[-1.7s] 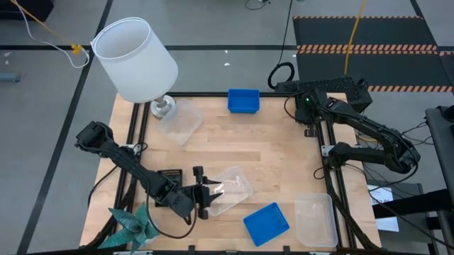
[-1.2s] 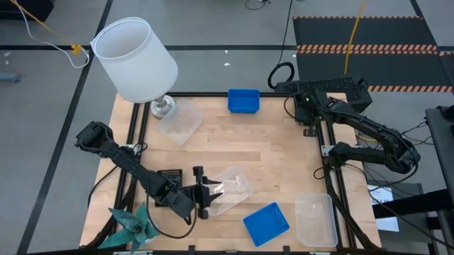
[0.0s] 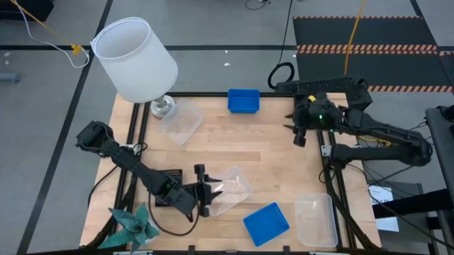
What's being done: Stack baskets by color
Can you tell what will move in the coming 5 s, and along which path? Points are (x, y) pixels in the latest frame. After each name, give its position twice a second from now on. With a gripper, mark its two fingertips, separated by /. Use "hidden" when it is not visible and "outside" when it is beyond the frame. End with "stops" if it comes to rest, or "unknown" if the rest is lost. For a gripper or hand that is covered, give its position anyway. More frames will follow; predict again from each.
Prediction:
clear plastic container: (227, 191) (227, 191) (227, 191) (227, 191) (227, 191) (221, 195) (214, 200) (207, 205) stops
robot's left gripper: (222, 182)/(223, 192) (222, 183)/(222, 193) (216, 190)/(215, 199) (208, 204)/(205, 214) (208, 201)/(204, 209) (204, 202)/(201, 205) (192, 205)/(192, 205) (179, 209)/(179, 209) stops
robot's right gripper: (283, 124)/(284, 116) (290, 118)/(293, 114) (269, 134)/(269, 132) (273, 157)/(273, 155) (274, 160)/(274, 158) (258, 174)/(258, 171) (240, 189)/(240, 186) (235, 206)/(232, 199) (233, 216)/(229, 208) (232, 219)/(228, 214) (229, 216)/(228, 214)

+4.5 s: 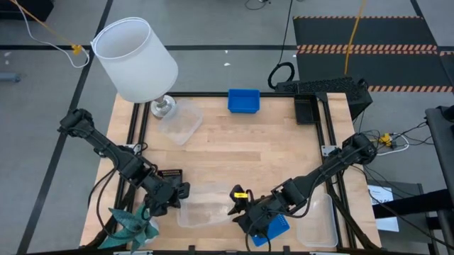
clear plastic container: (206, 205) (208, 204) (207, 205) (209, 204) (213, 201) (219, 205) (224, 206) (242, 197) (272, 190) (290, 188) (296, 188)
robot's left gripper: (180, 207)/(180, 208) (181, 207)/(181, 207) (181, 208)/(181, 208) (183, 207)/(182, 207) (188, 201)/(187, 201) (191, 201)/(191, 201) (211, 187)/(205, 196) (208, 168)/(206, 184) (209, 171)/(208, 184) (210, 171)/(210, 184) (215, 172)/(215, 185)
robot's right gripper: (232, 219)/(228, 214) (229, 216)/(228, 214) (227, 215)/(224, 210) (232, 223)/(227, 217) (240, 207)/(235, 202) (240, 201)/(238, 200) (246, 208)/(246, 208) (258, 215)/(258, 215) (282, 208)/(282, 208) (303, 201)/(303, 201) (319, 219)/(319, 219)

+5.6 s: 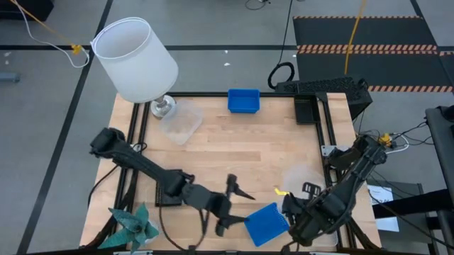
clear plastic container: (303, 188) (294, 180) (286, 172) (281, 168) (279, 169) (277, 168) (275, 166) (272, 168) (265, 176) (253, 184) (247, 181)
robot's left gripper: (256, 199)/(251, 220) (271, 187)/(270, 205) (272, 182)/(271, 201) (265, 187)/(262, 205) (271, 181)/(268, 194) (272, 177)/(269, 196) (271, 181)/(270, 193) (270, 186)/(268, 194) (260, 201)/(259, 202) (239, 192)/(239, 193) (223, 185)/(223, 186)
robot's right gripper: (299, 214)/(299, 214) (289, 201)/(289, 201) (283, 193)/(283, 193) (286, 194)/(286, 194) (285, 197)/(284, 197) (281, 193)/(281, 192) (276, 191)/(276, 191) (274, 195)/(274, 192) (272, 205)/(271, 197) (272, 201)/(271, 194) (260, 187)/(259, 181)

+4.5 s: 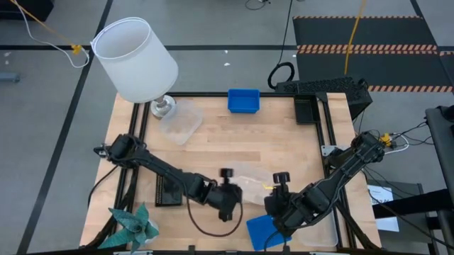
clear plastic container: (253, 184) (247, 181) (267, 163) (272, 163) (272, 163) (272, 162) (278, 167) (291, 188) (306, 214) (323, 228) (323, 225)
robot's left gripper: (239, 192)/(239, 193) (223, 185)/(223, 186) (242, 156)/(242, 157) (245, 160)/(245, 160) (248, 160)/(248, 161) (248, 161)/(248, 162) (248, 164)/(248, 165) (246, 165)/(246, 165) (246, 168)/(246, 169) (245, 179)/(245, 180) (245, 182)/(246, 182)
robot's right gripper: (272, 201)/(271, 194) (260, 187)/(259, 181) (259, 160)/(259, 154) (268, 142)/(268, 134) (270, 142)/(270, 136) (271, 138)/(271, 137) (273, 137)/(273, 137) (290, 154)/(290, 154) (304, 184)/(304, 184) (319, 201)/(319, 201) (323, 193)/(323, 193)

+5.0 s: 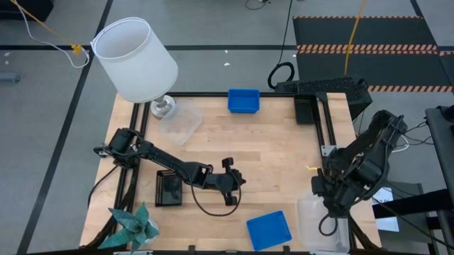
robot's left gripper: (245, 182)/(246, 182) (245, 182)/(245, 182) (245, 182)/(245, 182) (245, 182)/(245, 182) (245, 182)/(245, 182) (245, 182)/(245, 182) (245, 182)/(245, 182) (245, 182)/(245, 183) (232, 167)/(232, 168) (202, 131)/(203, 132) (197, 118)/(202, 122)
robot's right gripper: (323, 193)/(323, 193) (321, 191)/(321, 191) (318, 192)/(318, 192) (316, 192)/(316, 191) (311, 192)/(311, 187) (306, 191)/(305, 187) (302, 195)/(302, 194) (304, 198)/(303, 193) (290, 191)/(290, 186) (281, 176)/(280, 171) (277, 173)/(277, 168)

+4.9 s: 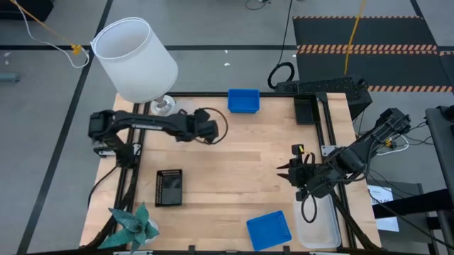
clear plastic container: (180, 122) (180, 122) (180, 122) (182, 123) (204, 143) (219, 157) (231, 167) (243, 178) (248, 178) (252, 177) (255, 176)
robot's left gripper: (198, 121)/(202, 124) (195, 114)/(201, 117) (198, 113)/(204, 116) (205, 119)/(207, 120) (220, 151)/(220, 152) (231, 194)/(230, 194) (240, 202)/(240, 202) (242, 203)/(242, 203) (242, 202)/(242, 202) (242, 199)/(241, 199) (243, 193)/(243, 193)
robot's right gripper: (277, 173)/(277, 168) (277, 173)/(277, 168) (278, 175)/(277, 170) (278, 175)/(277, 170) (276, 171)/(276, 166) (264, 162)/(265, 156) (252, 162)/(252, 152) (247, 158)/(248, 148) (245, 149)/(246, 141) (254, 147)/(254, 143) (256, 149)/(256, 140)

